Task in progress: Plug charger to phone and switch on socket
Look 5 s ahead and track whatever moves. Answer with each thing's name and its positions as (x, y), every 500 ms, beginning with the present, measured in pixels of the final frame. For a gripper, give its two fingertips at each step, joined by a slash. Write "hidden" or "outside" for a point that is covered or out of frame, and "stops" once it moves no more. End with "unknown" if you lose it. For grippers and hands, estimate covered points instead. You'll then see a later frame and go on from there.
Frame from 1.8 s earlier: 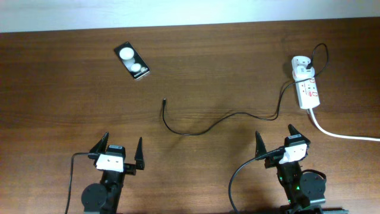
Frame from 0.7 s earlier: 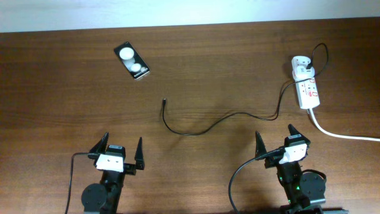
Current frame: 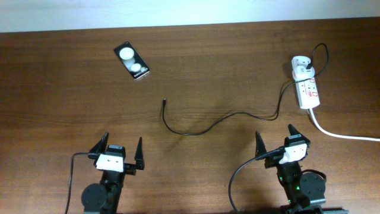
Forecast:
robot's left gripper: (108, 133)/(140, 138) (106, 134)/(138, 137) (104, 132)/(137, 135) (101, 128)/(134, 132) (100, 94)/(134, 98) (120, 69)/(149, 73) (119, 61)/(148, 64) (114, 49)/(145, 44) (117, 44)/(144, 32) (125, 71)/(145, 57) (127, 76)/(148, 64)

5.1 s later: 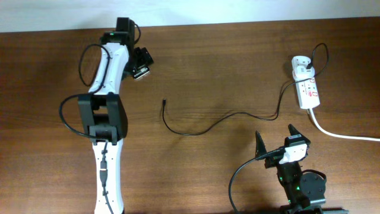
black smartphone: (132, 61) (132, 61) (130, 62) (131, 78) (131, 84) (129, 85) (129, 84) (132, 83) (135, 82) stops
robot's left gripper: (127, 76)/(149, 64) (126, 72)/(148, 62) (124, 68)/(141, 59) (125, 82)/(142, 74) (122, 93)/(144, 83) (118, 90)/(139, 80) (118, 89)/(137, 78) (122, 80)/(145, 74) (127, 84)/(151, 79) (129, 87)/(149, 81) (130, 86)/(148, 80)

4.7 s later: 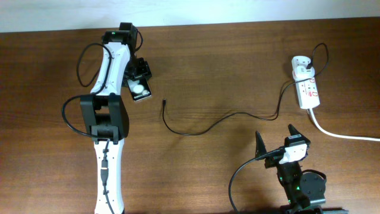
black smartphone: (136, 82) (137, 79) (138, 76) (141, 69) (148, 62) (147, 80) (146, 93) (146, 85) (148, 92) (151, 103) (154, 114)
robot's left gripper: (130, 87)/(148, 81) (131, 85)/(148, 79) (132, 82)/(149, 76) (131, 68)/(150, 62) (141, 56)/(162, 53) (139, 92)/(160, 91) (137, 97)/(158, 97) (138, 88)/(159, 88) (135, 92)/(157, 89) (137, 115)/(157, 107) (147, 119)/(166, 111)

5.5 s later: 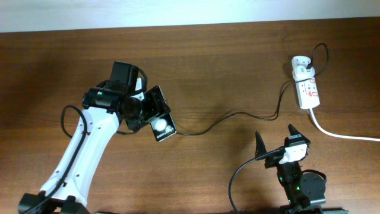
black smartphone: (156, 116) (154, 101) (145, 90) (140, 86) (140, 86) (139, 87) (137, 90) (142, 100) (146, 107) stops
robot's left gripper: (150, 120)/(168, 111) (150, 110)/(158, 90) (148, 99)/(145, 75) (143, 97)/(138, 73) (143, 97)/(138, 73) (142, 98)/(136, 74) (140, 101)/(133, 77) (147, 111)/(144, 88) (147, 120)/(147, 96) stops

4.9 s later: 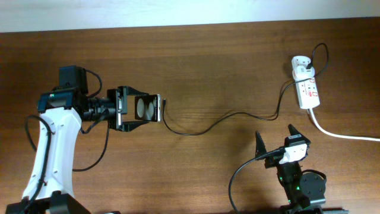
black smartphone: (147, 108) (147, 108) (145, 108) (144, 109) (145, 109) (146, 108) (146, 108) (147, 107) (143, 109) (135, 112) (132, 114)
robot's left gripper: (148, 120)/(147, 96) (148, 120)/(147, 96) (147, 120)/(146, 96) (147, 120)/(146, 96) (148, 120)/(147, 96) (148, 120)/(147, 96) (148, 120)/(147, 96) (149, 119)/(148, 95) (148, 120)/(147, 96) (137, 125)/(138, 102) (135, 125)/(136, 103)

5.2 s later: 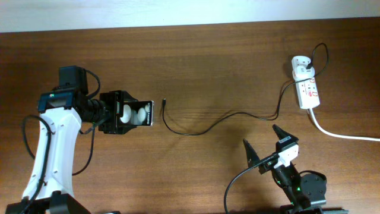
black smartphone: (132, 114) (134, 114) (135, 115) (140, 118) (144, 118) (147, 118) (147, 118) (146, 118) (151, 116) (169, 104) (181, 95)
robot's left gripper: (135, 125)/(136, 103) (135, 125)/(136, 103) (135, 126)/(136, 104) (138, 130)/(142, 108) (144, 131)/(146, 108) (145, 131)/(148, 109) (145, 131)/(148, 109) (145, 131)/(148, 109) (144, 131)/(148, 105) (145, 135)/(150, 104) (145, 108)/(162, 87)
robot's right gripper: (246, 139)/(273, 126) (235, 137)/(258, 119) (217, 111)/(229, 103) (188, 109)/(203, 109) (159, 116)/(172, 116) (146, 118)/(155, 119) (147, 119)/(152, 120) (149, 119)/(151, 119) (150, 116)/(150, 116) (180, 96)/(180, 96) (211, 94)/(211, 95)

